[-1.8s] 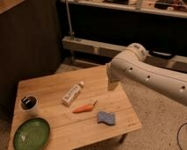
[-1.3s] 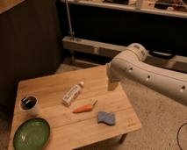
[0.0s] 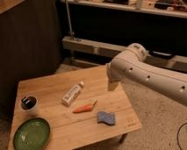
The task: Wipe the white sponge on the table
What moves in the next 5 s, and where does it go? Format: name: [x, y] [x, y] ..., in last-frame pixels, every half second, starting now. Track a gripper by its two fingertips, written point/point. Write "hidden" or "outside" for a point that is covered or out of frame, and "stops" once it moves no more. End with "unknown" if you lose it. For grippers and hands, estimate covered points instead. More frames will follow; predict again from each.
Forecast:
blue-grey sponge: [106, 118] [106, 118] [106, 118] [106, 118] [106, 118] [106, 118] [106, 118] [106, 118] [106, 117] [103, 115] [97, 114]
robot's right gripper: [108, 88]/[106, 66] [112, 91]/[109, 69] [118, 105]/[116, 82] [113, 114]/[111, 91] [109, 119]/[107, 98] [107, 122]/[105, 101] [105, 123]/[104, 102] [106, 125]/[105, 105] [106, 119]/[105, 111] [104, 114]/[104, 111] [96, 110]/[95, 108]

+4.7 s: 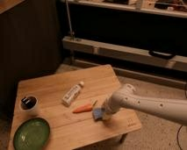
blue-grey sponge: [101, 114] [95, 113] [88, 113] [92, 109] [97, 105] [97, 109] [92, 119] [91, 122] [93, 114] [95, 107] [103, 109]
orange toy carrot: [85, 108] [85, 107] [84, 107] [83, 105] [82, 103] [82, 102] [82, 101] stops
robot's right gripper: [102, 112]/[102, 109] [93, 111]/[93, 108] [89, 111]/[88, 109] [88, 104]/[88, 102] [96, 99]/[95, 97] [104, 107]/[103, 104] [97, 119]/[96, 116] [87, 120]/[86, 118] [87, 108]/[85, 105] [92, 100]/[91, 98] [106, 106]/[105, 104]

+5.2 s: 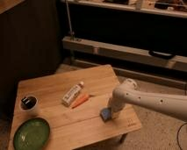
blue-grey sponge: [108, 113] [97, 123] [88, 126] [82, 119] [86, 107] [98, 107] [106, 116] [98, 130] [86, 126] [85, 114] [94, 112]
robot's right gripper: [109, 110]/[108, 108] [104, 121]/[102, 119] [84, 125]/[82, 123] [79, 116]/[78, 114] [87, 105]/[85, 102] [99, 105]/[98, 103] [107, 114]/[106, 112] [98, 126]/[96, 123] [86, 122]/[84, 119] [86, 110]/[84, 108] [96, 103]/[95, 101]

